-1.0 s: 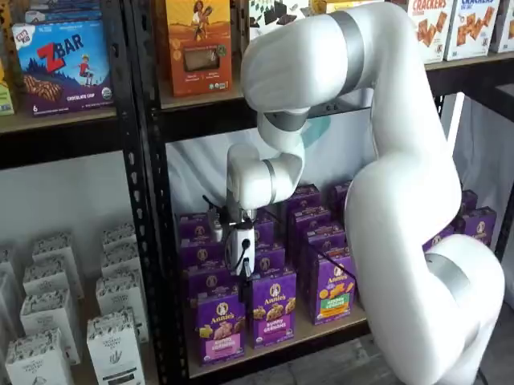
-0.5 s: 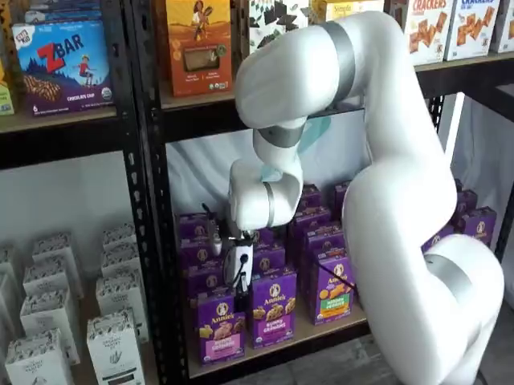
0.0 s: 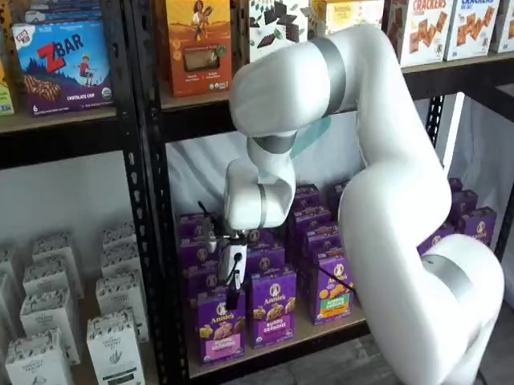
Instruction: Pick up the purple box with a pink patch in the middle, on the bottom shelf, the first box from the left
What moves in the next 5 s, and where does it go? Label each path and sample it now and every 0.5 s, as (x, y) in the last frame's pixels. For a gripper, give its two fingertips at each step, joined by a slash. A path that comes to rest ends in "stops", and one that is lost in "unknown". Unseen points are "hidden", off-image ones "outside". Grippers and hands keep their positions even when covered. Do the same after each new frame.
robot gripper: (231, 309)/(229, 294) (231, 309)/(229, 293) (231, 314)/(229, 298) (231, 319)/(228, 302) (231, 323)/(228, 307) (231, 324)/(228, 308) (231, 324)/(229, 309) (231, 323)/(228, 312) (230, 322)/(228, 313) (231, 322)/(230, 314) (234, 323)/(232, 315)

